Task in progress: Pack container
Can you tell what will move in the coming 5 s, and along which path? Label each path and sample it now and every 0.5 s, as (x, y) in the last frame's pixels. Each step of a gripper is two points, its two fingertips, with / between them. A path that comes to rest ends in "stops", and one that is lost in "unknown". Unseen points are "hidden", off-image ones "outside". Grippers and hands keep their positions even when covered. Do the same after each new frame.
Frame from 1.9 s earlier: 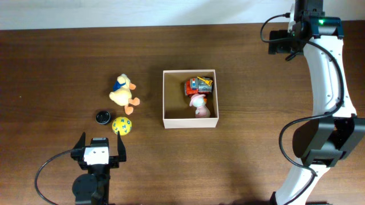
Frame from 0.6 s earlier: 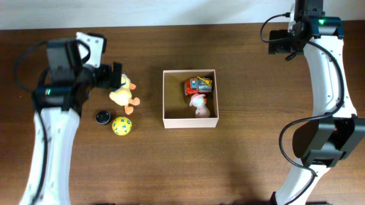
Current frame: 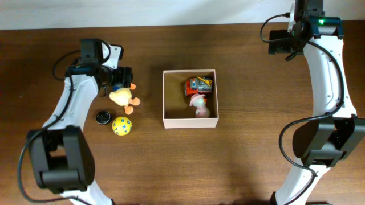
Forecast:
yellow plush duck: (123, 94) (124, 95) (121, 86) (138, 69) (171, 71) (183, 81) (180, 86) (177, 90) (177, 91) stops
robot's left gripper: (111, 73)/(132, 76) (111, 90)/(131, 92) (118, 92)/(128, 93) (128, 57)/(136, 59) (169, 66)/(177, 69) (179, 81)/(187, 83) (172, 82)/(179, 84) (169, 83)/(181, 86) (169, 83)/(184, 87) (169, 84)/(185, 89) (148, 79)/(168, 84)

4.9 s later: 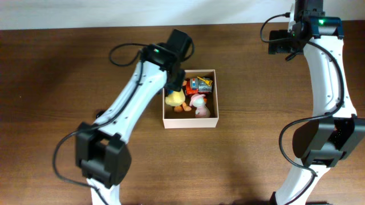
robot's left gripper: (155, 78)/(174, 83) (114, 88)/(140, 90) (99, 97)/(124, 93) (92, 114)/(113, 105) (93, 117)/(116, 107) (95, 122)/(119, 111) (97, 123)/(119, 113) (100, 122)/(117, 114) (101, 121)/(115, 115) (99, 113)/(113, 106) (96, 116)/(116, 107)

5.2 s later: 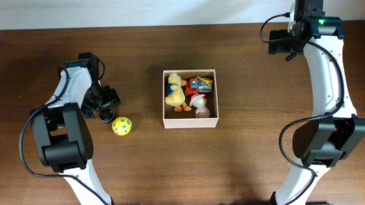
small black round cap: (107, 116) (107, 116) (107, 116) (106, 108) (105, 95) (111, 83) (148, 70) (160, 84) (172, 98) (174, 107) (171, 112)
robot's left gripper: (97, 117)/(117, 108) (98, 119)/(117, 110) (100, 119)/(117, 111) (104, 118)/(115, 112) (101, 107)/(113, 101) (103, 79)/(116, 75) (144, 67)/(158, 67) (168, 81)/(182, 85) (174, 95)/(188, 99) (173, 101)/(185, 105) (171, 103)/(186, 108)

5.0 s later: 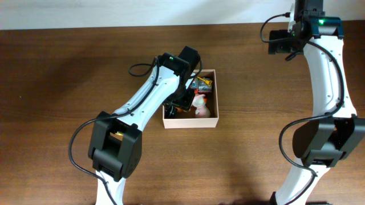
robot's left gripper: (171, 103)/(186, 108) (178, 81)/(185, 84) (176, 74)/(176, 74) (175, 81)/(175, 81) (174, 63)/(181, 65) (131, 80)/(149, 82) (123, 79)/(142, 81) (110, 77)/(133, 77) (109, 121)/(132, 119) (117, 130)/(137, 128) (120, 124)/(133, 123)

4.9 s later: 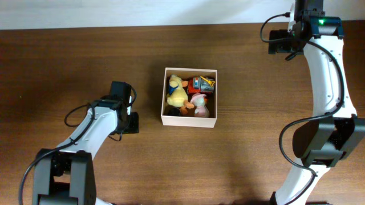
yellow ball with blue letters: hidden hidden (163, 79) (182, 92) (185, 105) (185, 111) stops
robot's left gripper: (120, 129)/(134, 128) (130, 94)/(136, 94) (159, 82)/(166, 82) (180, 96)/(188, 97) (175, 96)/(196, 101) (185, 99)/(185, 99) (182, 107)/(182, 107) (185, 105)/(185, 105) (167, 65)/(185, 70) (95, 60)/(125, 55) (89, 61)/(118, 55)

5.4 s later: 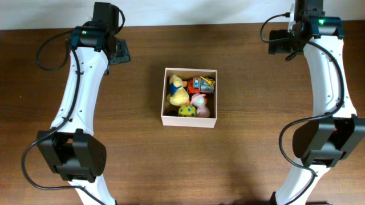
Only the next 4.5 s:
robot's right gripper: (273, 46)/(303, 47) (274, 44)/(304, 44) (303, 5)/(353, 4) (281, 88)/(322, 86) (263, 114)/(297, 112) (259, 121)/(291, 119) (255, 125)/(285, 123) stops

